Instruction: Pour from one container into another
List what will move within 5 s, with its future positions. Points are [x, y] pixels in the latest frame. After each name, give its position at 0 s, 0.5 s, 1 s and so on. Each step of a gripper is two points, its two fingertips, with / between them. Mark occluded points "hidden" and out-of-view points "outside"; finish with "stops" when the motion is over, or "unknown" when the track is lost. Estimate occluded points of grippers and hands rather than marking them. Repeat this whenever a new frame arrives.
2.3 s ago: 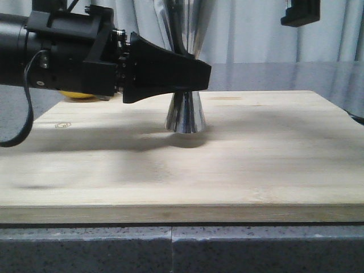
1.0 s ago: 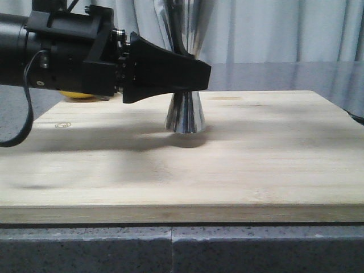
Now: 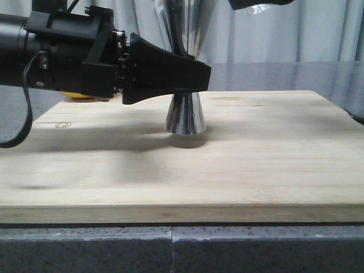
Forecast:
small clear glass beaker: [255, 1] [265, 8] [263, 34] [276, 25] [255, 50] [246, 60] [247, 68] [247, 76] [243, 81] [241, 83] [241, 83]
robot's right gripper: outside [247, 11]/outside [247, 43]/[264, 32] [255, 32]/[269, 25] [237, 57]/[249, 50] [226, 71]/[237, 64] [230, 77]/[241, 70] [228, 84]/[238, 77] [224, 90]/[233, 83] stops

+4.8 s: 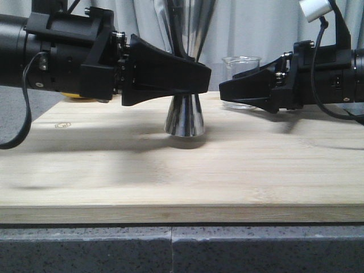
steel double-cone jigger: [185, 66] [185, 66] [185, 66] [185, 66] [185, 66] [185, 66] [185, 66] [186, 66] [177, 63] [162, 58] [147, 54]
robot's left gripper: [209, 76]/[211, 78] [209, 76]/[211, 78] [209, 76]/[211, 78] [209, 76]/[211, 78] [209, 76]/[211, 78] [209, 76]/[211, 78] [209, 76]/[211, 78] [209, 76]/[211, 78] [208, 75]/[210, 77] [177, 69]/[179, 70] [160, 63]/[162, 65]
robot's right gripper: [222, 91]/[231, 84] [222, 92]/[231, 85] [221, 95]/[235, 85] [221, 89]/[235, 81] [221, 84]/[236, 77] [222, 73]/[237, 66] [223, 64]/[238, 59] [227, 29]/[243, 24] outside outside outside

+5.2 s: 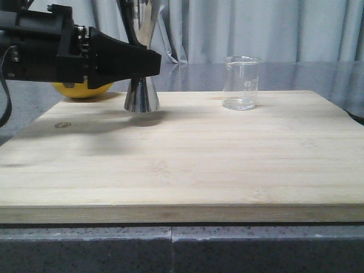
steel double-cone jigger: [141, 53] [140, 59] [143, 64] [143, 71] stops
robot's left gripper: [160, 61]/[162, 62] [159, 65]/[161, 67] [161, 71]/[163, 73] [162, 79]/[164, 81] stops

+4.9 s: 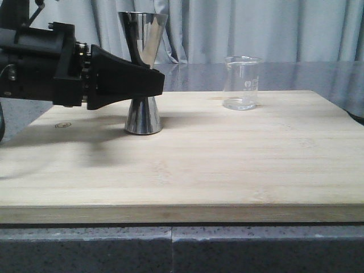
robot's left gripper: [162, 80]/[164, 82] [162, 79]/[165, 82] [161, 78]/[166, 83] [160, 79]/[167, 85] [150, 71]/[155, 75] [150, 74]/[154, 79] [144, 61]/[147, 68] [131, 76]/[137, 86] [90, 42]/[93, 45] outside outside

